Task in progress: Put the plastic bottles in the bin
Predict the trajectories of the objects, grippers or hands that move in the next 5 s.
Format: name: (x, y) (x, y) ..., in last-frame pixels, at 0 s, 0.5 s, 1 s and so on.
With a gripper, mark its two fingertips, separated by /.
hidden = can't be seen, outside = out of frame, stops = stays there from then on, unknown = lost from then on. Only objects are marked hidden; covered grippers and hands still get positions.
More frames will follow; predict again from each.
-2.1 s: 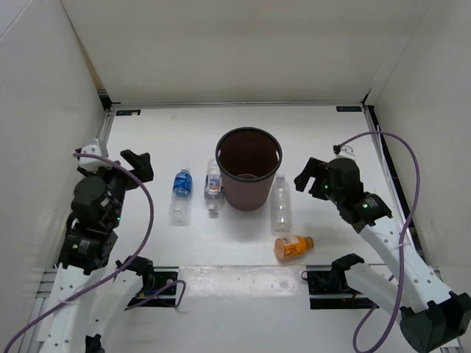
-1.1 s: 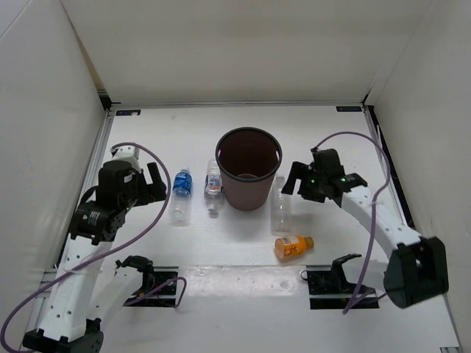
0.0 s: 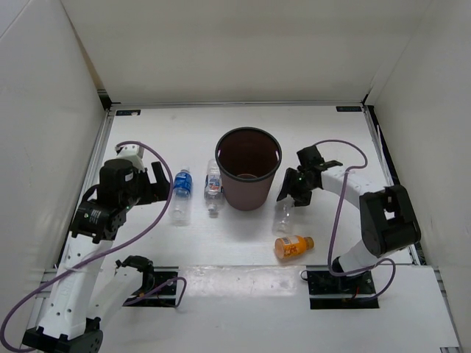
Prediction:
clear unlabeled bottle: (286, 207) (301, 172) (276, 132) (248, 156) (243, 166) stops
small orange bottle: (293, 246) (293, 246) (293, 246) (293, 246) (293, 246) hidden (294, 243) (294, 237) (295, 234) (296, 242) (299, 246)
robot's right gripper: (278, 200)/(291, 205) (308, 163)/(323, 168) (257, 123)/(276, 121) (243, 129)/(271, 123) (291, 218)/(316, 217) (284, 258)/(310, 256) (275, 244)/(300, 245) (271, 237)/(295, 242) (268, 210)/(294, 202) (288, 230)/(294, 206) (288, 252)/(283, 229)

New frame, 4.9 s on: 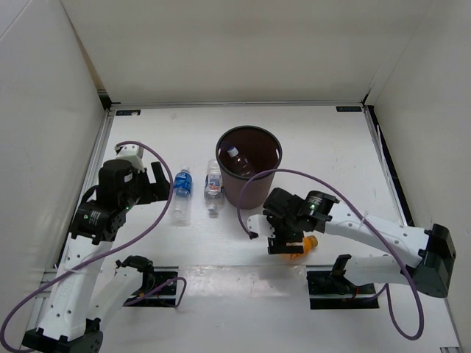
small orange bottle: (299, 246) (298, 243) (296, 239) (293, 236) (286, 203) (285, 127) hidden hidden hidden hidden hidden
robot's left gripper: (143, 187)/(169, 184) (142, 187)/(169, 185) (142, 187)/(168, 185) (142, 188)/(168, 186) (140, 188)/(166, 185) (143, 188)/(169, 185) (142, 189)/(168, 185) (149, 191)/(174, 189) (157, 196)/(181, 194) (163, 200)/(185, 198) (167, 202)/(183, 200)
robot's right gripper: (288, 250)/(284, 226) (292, 258)/(285, 236) (286, 251)/(282, 234) (280, 250)/(277, 231) (281, 219)/(289, 195) (259, 124)/(277, 113) (261, 128)/(287, 118) (314, 199)/(342, 191) (318, 200)/(347, 194) (312, 203)/(340, 194) (313, 203)/(341, 194)

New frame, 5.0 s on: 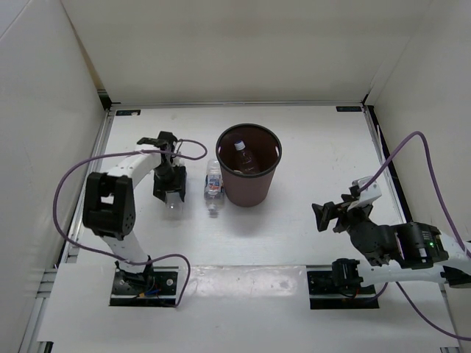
clear bottle with blue label: (175, 191) (154, 133) (193, 91) (244, 113) (251, 146) (252, 151) stops
clear bottle with white, blue and orange label: (213, 187) (213, 187) (213, 187) (213, 187) (213, 187) (213, 187) (213, 187) (213, 187) (200, 177) (167, 148) (185, 115)
robot's left gripper: (167, 201)/(183, 200) (148, 146)/(166, 144) (204, 104)/(220, 112) (240, 128)/(255, 138) (212, 125)/(237, 136) (147, 112)/(170, 103) (189, 166)/(207, 158) (202, 181)/(222, 179) (206, 185)/(215, 184) (164, 150)/(176, 145) (183, 112)/(195, 115)

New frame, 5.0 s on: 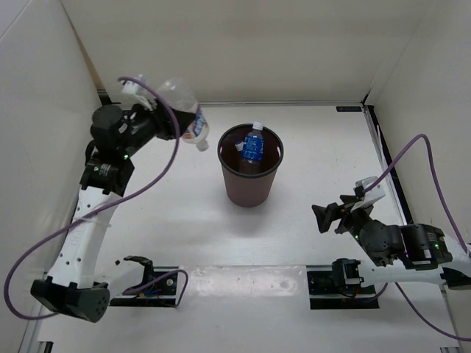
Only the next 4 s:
clear bottle with white, blue and orange label: (186, 113) (244, 123) (239, 152) stops
robot's left gripper: (183, 112)/(195, 115) (238, 119)/(251, 126) (226, 112)/(250, 125) (170, 133)/(197, 137) (137, 187)/(165, 188) (155, 180)/(181, 184) (141, 181)/(168, 183) (119, 195)/(146, 190) (134, 182)/(158, 181)

